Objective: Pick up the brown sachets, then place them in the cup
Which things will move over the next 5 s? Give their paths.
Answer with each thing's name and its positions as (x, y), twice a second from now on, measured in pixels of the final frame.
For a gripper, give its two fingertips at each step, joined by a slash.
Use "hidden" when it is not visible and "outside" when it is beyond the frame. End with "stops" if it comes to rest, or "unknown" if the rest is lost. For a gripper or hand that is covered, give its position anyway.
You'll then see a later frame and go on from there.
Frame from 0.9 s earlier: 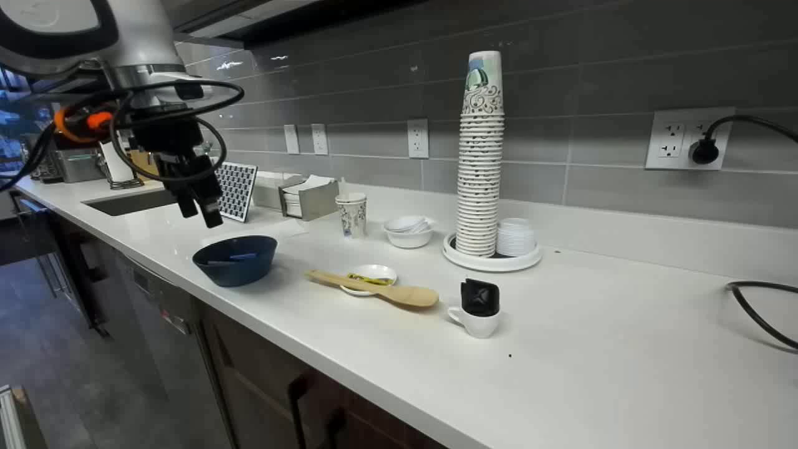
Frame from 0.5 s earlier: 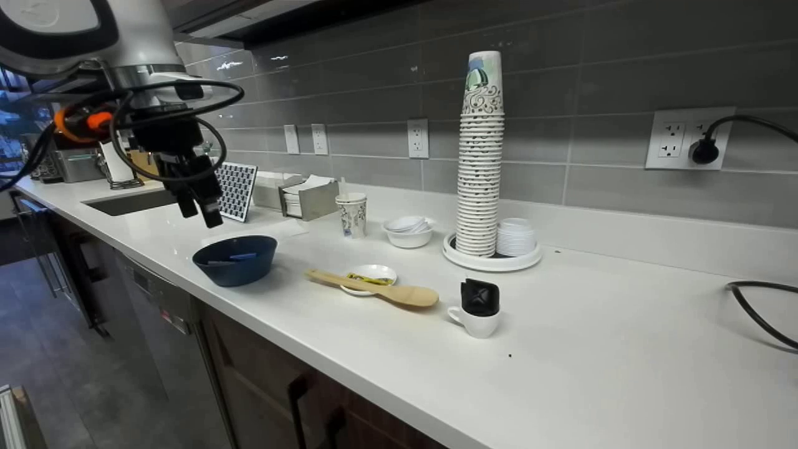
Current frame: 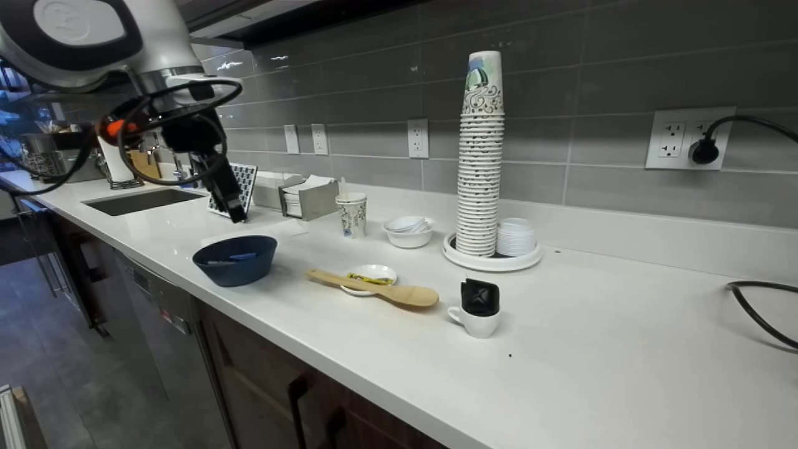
yellow-brown sachets: (369, 279) (369, 279) (369, 279) (369, 279) (369, 279) (369, 279) (369, 279) (369, 279) (369, 279) (373, 277) (378, 255)
gripper: (238, 220)/(225, 211) (295, 239)/(289, 231) (291, 241)/(290, 230) (323, 263)/(328, 247) (348, 279)/(352, 262) (356, 278)/(366, 253) (369, 275)/(375, 253) (372, 284)/(379, 260) (374, 290)/(380, 269) (378, 283)/(380, 278) (384, 274)/(384, 273)

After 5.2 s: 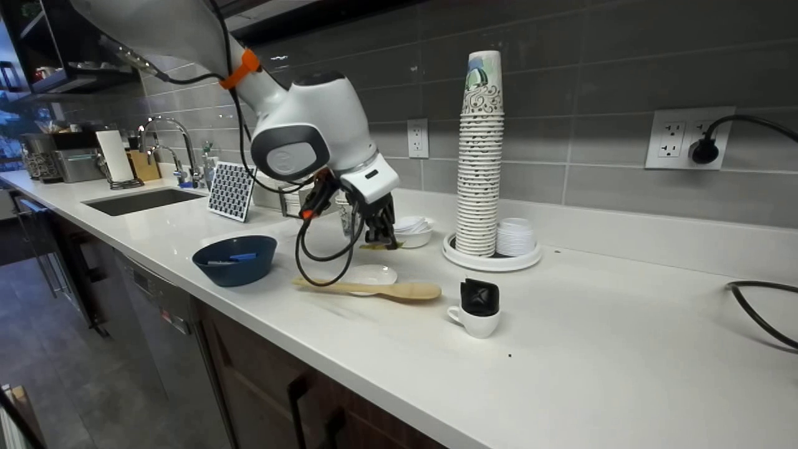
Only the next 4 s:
yellow-brown sachets: (380, 246) (361, 215) (341, 185) (337, 174) (356, 188) (363, 185) (368, 192) (363, 194) (360, 196)
gripper: (392, 251)/(392, 250) (356, 194)/(356, 193) (333, 161)/(333, 160) (344, 170)/(344, 170) (363, 184)/(363, 184) (369, 180)/(368, 179) (375, 188)/(375, 188) (362, 186)/(361, 186) (360, 181)/(354, 174)

